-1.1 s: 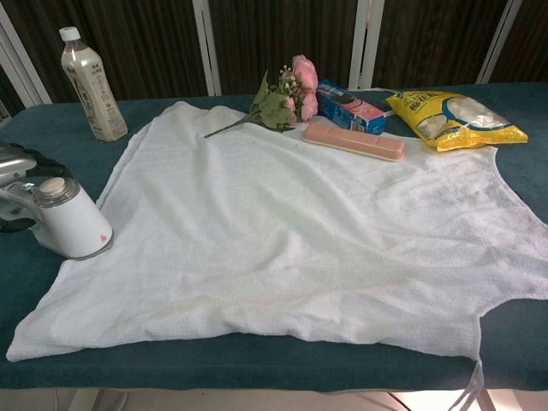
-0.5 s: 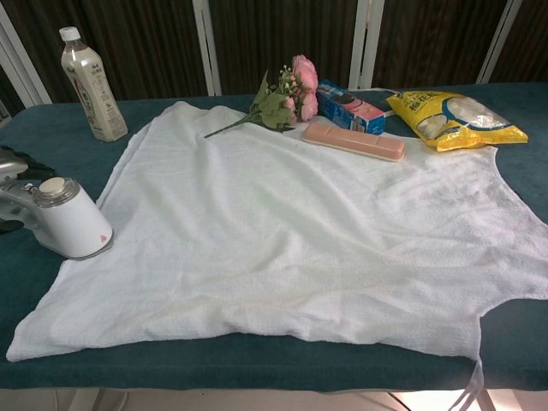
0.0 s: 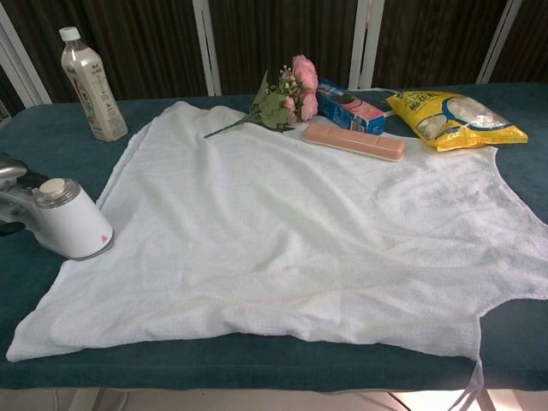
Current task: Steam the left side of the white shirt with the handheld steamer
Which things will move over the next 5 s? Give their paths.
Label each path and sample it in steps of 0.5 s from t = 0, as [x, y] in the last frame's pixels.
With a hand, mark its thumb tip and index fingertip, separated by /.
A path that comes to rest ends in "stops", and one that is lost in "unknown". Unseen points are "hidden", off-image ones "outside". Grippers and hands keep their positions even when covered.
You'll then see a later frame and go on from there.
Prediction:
white handheld steamer: [58, 217] [62, 222] [75, 195] [131, 123] [196, 138] [223, 173] [224, 194] [210, 194] [190, 170] [196, 169] [197, 218]
five-fingered robot hand: [24, 226]/[49, 182] [36, 228]/[49, 188] [31, 196]/[69, 166] [88, 134]/[113, 97] [168, 145]/[179, 113] [200, 177]/[209, 146] [198, 198]/[214, 166] [185, 197]/[200, 166] [167, 176]/[177, 145] [173, 175]/[184, 143] [167, 222]/[188, 188]

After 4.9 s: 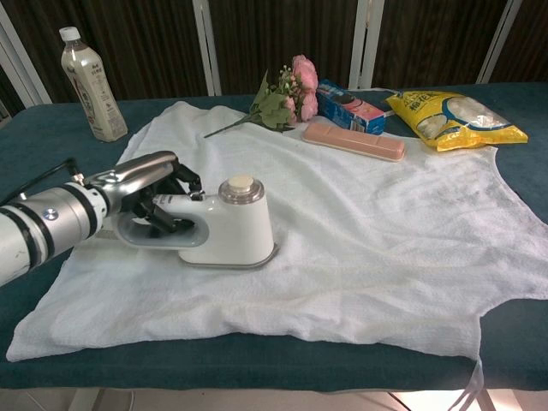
white handheld steamer: [205, 224] [166, 193] [138, 155] [214, 185] [255, 208] [229, 202] [177, 172] [126, 151] [85, 178] [88, 199] [88, 199]
five-fingered robot hand: [174, 228]/[196, 193] [140, 199]/[158, 167] [116, 162]/[123, 132] [190, 192]/[201, 160] [228, 216]/[242, 182] [204, 209]/[217, 175] [154, 180]/[165, 148] [98, 157]/[115, 122] [57, 185]/[74, 150] [75, 205]/[88, 163] [39, 206]/[52, 122]

